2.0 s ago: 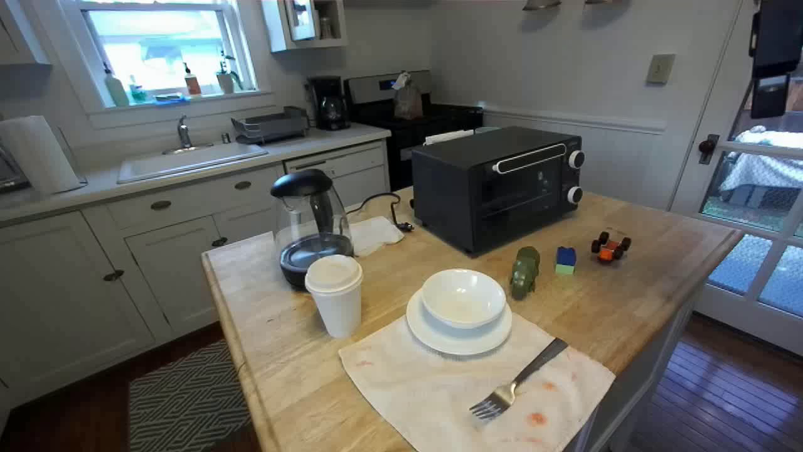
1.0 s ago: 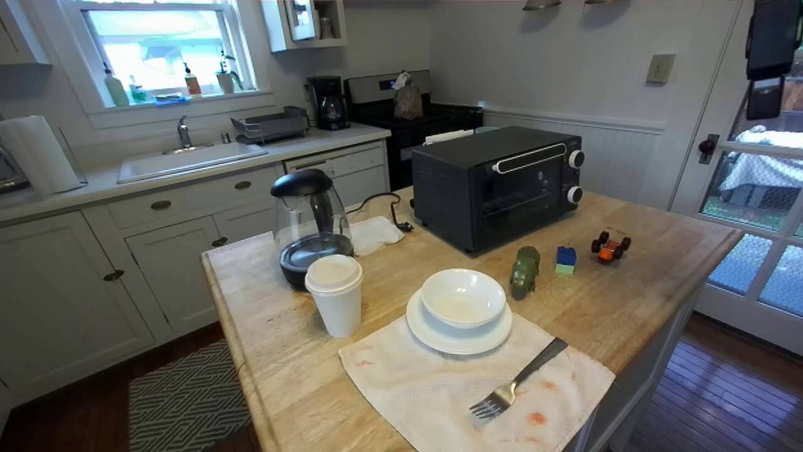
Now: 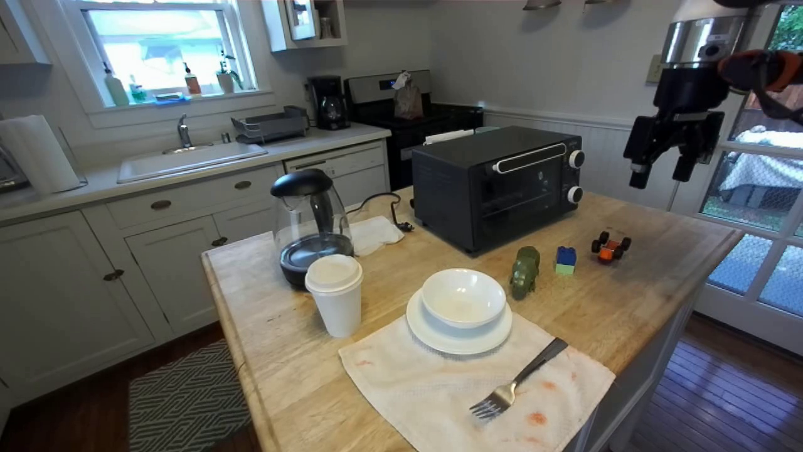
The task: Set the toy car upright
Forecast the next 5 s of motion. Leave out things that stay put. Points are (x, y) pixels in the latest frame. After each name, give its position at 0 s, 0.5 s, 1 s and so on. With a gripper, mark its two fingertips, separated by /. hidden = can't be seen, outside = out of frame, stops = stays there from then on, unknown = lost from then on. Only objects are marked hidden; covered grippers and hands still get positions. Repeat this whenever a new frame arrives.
orange toy monster truck: (610, 249) (610, 249) (610, 249) (610, 249) (610, 249) (612, 249) (616, 250) (620, 251) (623, 252) stops
gripper: (678, 181)/(638, 188) (665, 205)/(626, 210) (664, 205)/(625, 209) (645, 212)/(604, 209) (636, 223)/(594, 218) (626, 232)/(585, 225) (623, 239)/(582, 232) (626, 242)/(585, 236) (635, 242)/(592, 236) stops

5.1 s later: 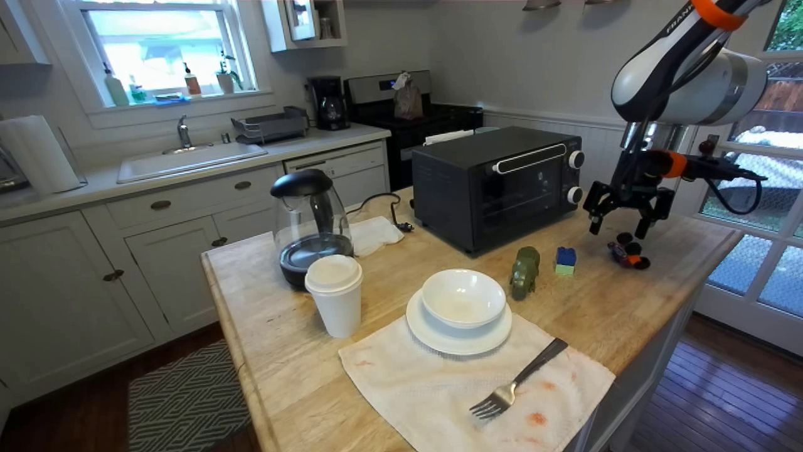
gripper: (638, 238)/(596, 234) (640, 233)/(598, 230) (639, 240)/(598, 240) (633, 246)/(593, 247) (630, 243)/(591, 246) (629, 243)/(593, 246) (628, 245)/(595, 248) (625, 246)/(599, 248) (622, 249)/(603, 250) (619, 249)/(608, 250) (615, 249)/(614, 249)

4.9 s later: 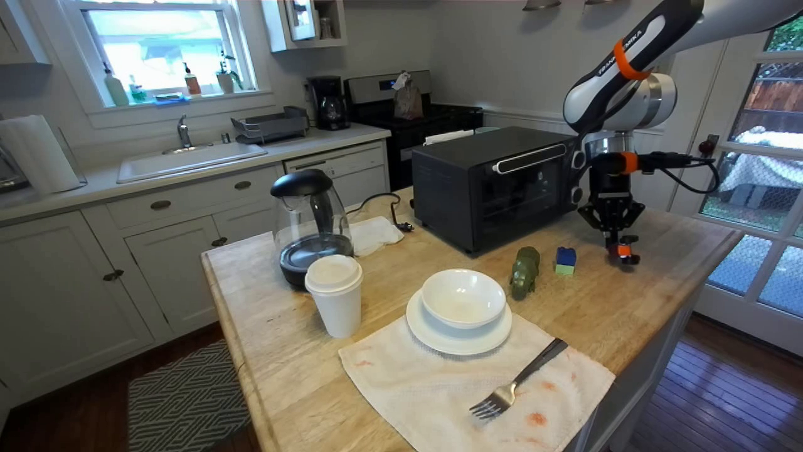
orange toy monster truck: (621, 250) (622, 249) (619, 241) (603, 237) (588, 235) (578, 229) (571, 222) (569, 219) (569, 218) (570, 216) (562, 221)
gripper: (614, 249)/(614, 249) (616, 248)/(615, 248) (614, 242)/(613, 242) (598, 234)/(597, 233) (583, 228)/(583, 227) (577, 218)/(576, 218) (571, 209)/(570, 209) (568, 201)/(567, 201) (575, 202)/(574, 201) (576, 200)/(575, 200) (566, 207)/(565, 207)

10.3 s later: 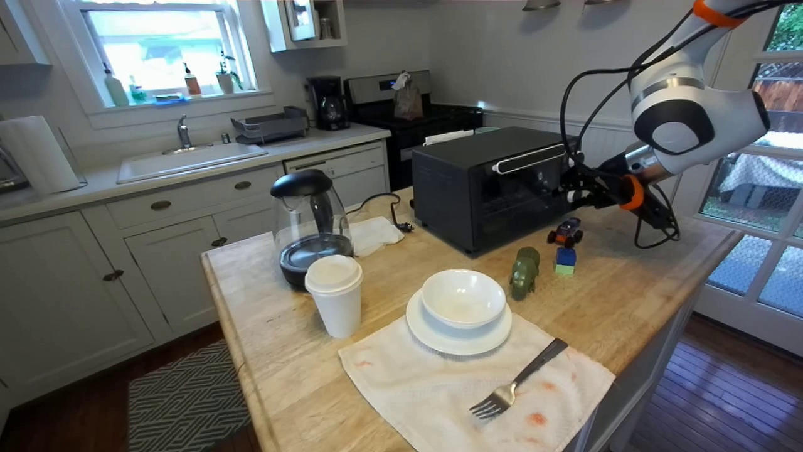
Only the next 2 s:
gripper: (572, 208)/(555, 197) (590, 212)/(562, 198) (613, 215)/(581, 207) (629, 203)/(595, 201) (634, 189)/(600, 189)

